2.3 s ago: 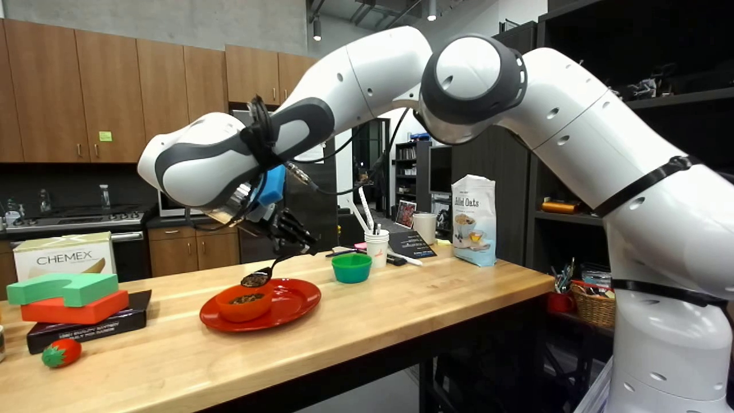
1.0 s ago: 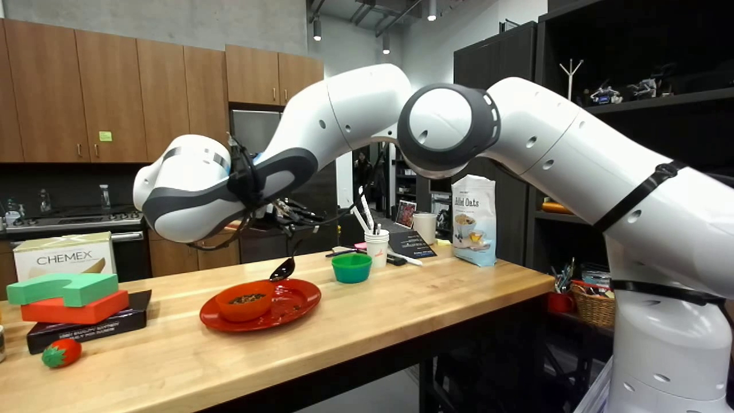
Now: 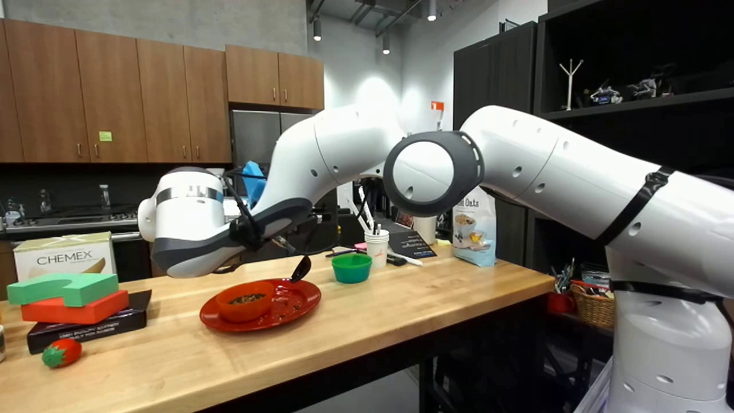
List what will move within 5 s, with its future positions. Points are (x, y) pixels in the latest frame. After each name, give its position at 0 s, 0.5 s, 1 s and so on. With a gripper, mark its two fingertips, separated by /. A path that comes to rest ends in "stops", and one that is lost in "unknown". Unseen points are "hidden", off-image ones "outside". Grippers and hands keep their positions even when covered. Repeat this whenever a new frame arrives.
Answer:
black serving spoon: (304, 257) (305, 248) (304, 240) (291, 238) (258, 243) (242, 251) (248, 257) (255, 262) (261, 269) (264, 273) (268, 278)
gripper: (328, 212)/(332, 216) (322, 196)/(326, 199) (334, 184)/(337, 187) (337, 199)/(339, 201) (310, 226)/(310, 228) (293, 234)/(293, 237) (300, 235)/(300, 238) (307, 237)/(307, 240) (311, 244)/(310, 248) stops

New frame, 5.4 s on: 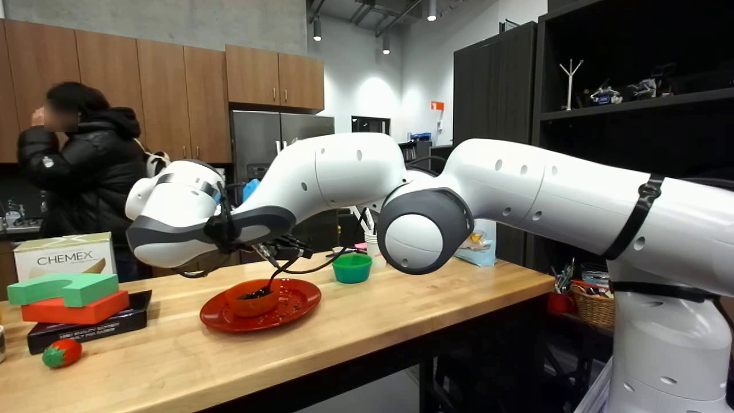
black serving spoon: (271, 281) (275, 286) (276, 282) (276, 274) (276, 266) (276, 264) (276, 262) (274, 261) (255, 260) (249, 260) (237, 262)
gripper: (310, 250)/(312, 254) (316, 263)/(318, 266) (323, 267)/(322, 269) (326, 259)/(324, 261) (323, 249)/(321, 252) (321, 246)/(319, 249) (323, 245)/(320, 249) (321, 246)/(318, 249) (301, 254)/(297, 256) (296, 256)/(291, 257) (293, 257)/(287, 259)

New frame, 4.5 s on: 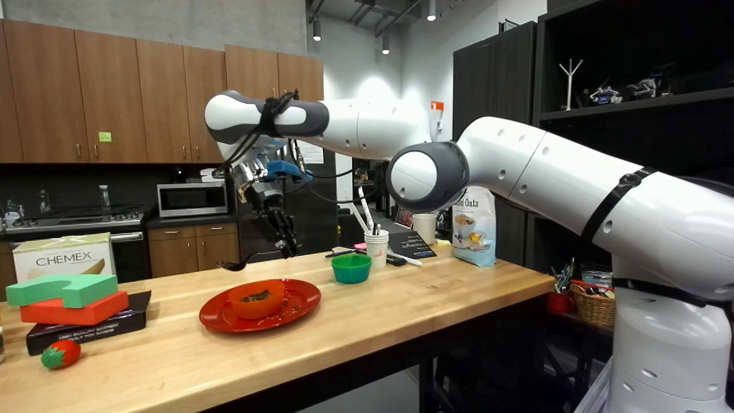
black serving spoon: (249, 260) (237, 262) (224, 264) (212, 266) (199, 266) (198, 266) (212, 275) (231, 283) (260, 289) (285, 286) (303, 280)
gripper: (296, 256)/(291, 257) (292, 258)/(286, 259) (281, 259)/(274, 259) (260, 265)/(252, 265) (243, 271)/(234, 270) (229, 270)/(219, 268) (219, 278)/(208, 275) (275, 264)/(264, 263) (305, 247)/(294, 246) (327, 248)/(318, 250) (330, 249)/(321, 253)

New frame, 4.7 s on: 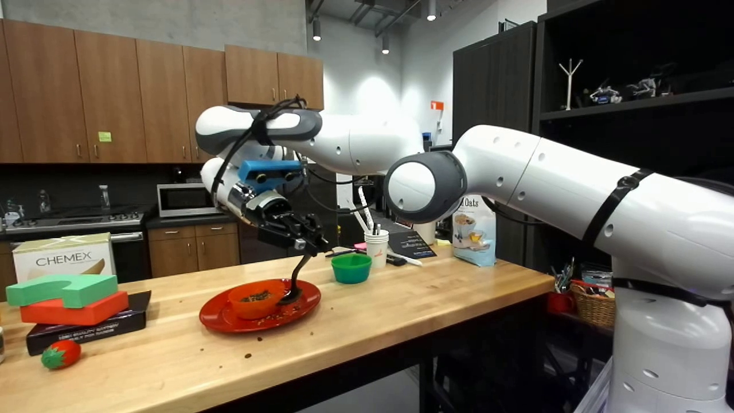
black serving spoon: (297, 281) (309, 279) (323, 281) (318, 280) (304, 271) (281, 264) (261, 268) (244, 273) (226, 275) (212, 270) (201, 262)
gripper: (329, 249)/(320, 252) (338, 246)/(330, 250) (352, 241)/(345, 246) (351, 248)/(345, 253) (332, 239)/(323, 243) (312, 238)/(302, 241) (287, 254)/(274, 257) (277, 264)/(265, 266) (247, 282)/(235, 282) (232, 277)/(219, 277) (205, 264)/(190, 264)

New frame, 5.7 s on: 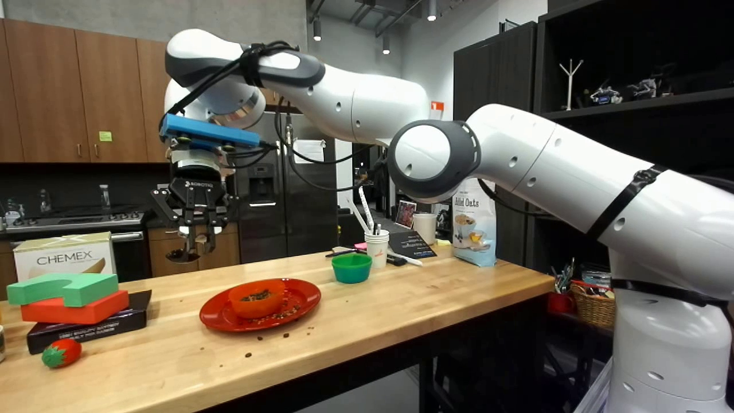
black serving spoon: (187, 251) (173, 240) (183, 241) (187, 240) (193, 232) (192, 221) (175, 226) (168, 234) (166, 242) (164, 249) (164, 255)
gripper: (211, 251)/(194, 252) (226, 244)/(214, 245) (234, 244)/(224, 244) (239, 244)/(228, 245) (237, 237)/(225, 238) (214, 235)/(200, 236) (179, 243)/(163, 242) (156, 261)/(138, 261) (140, 263)/(123, 262) (137, 266)/(120, 266) (112, 275)/(98, 274)

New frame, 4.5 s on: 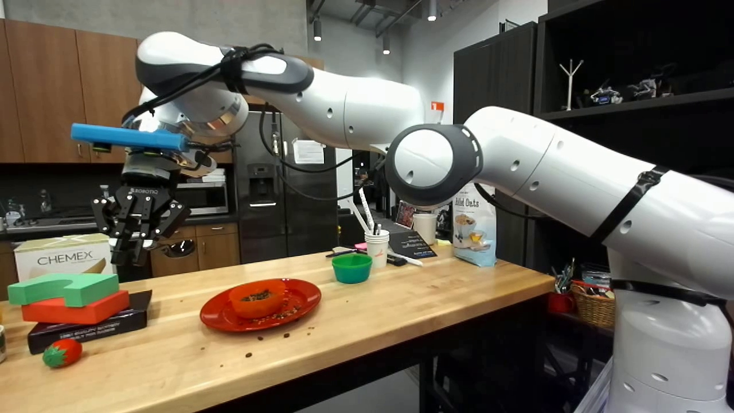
black serving spoon: (164, 249) (164, 255) (163, 261) (165, 264) (176, 252) (176, 248) (153, 261) (112, 280) (72, 299) (45, 330) (18, 361)
gripper: (136, 266)/(119, 265) (116, 276)/(102, 276) (103, 277)/(90, 276) (109, 282)/(98, 282) (117, 263)/(111, 263) (104, 266)/(101, 265) (81, 285)/(77, 283) (41, 302)/(29, 300) outside outside outside

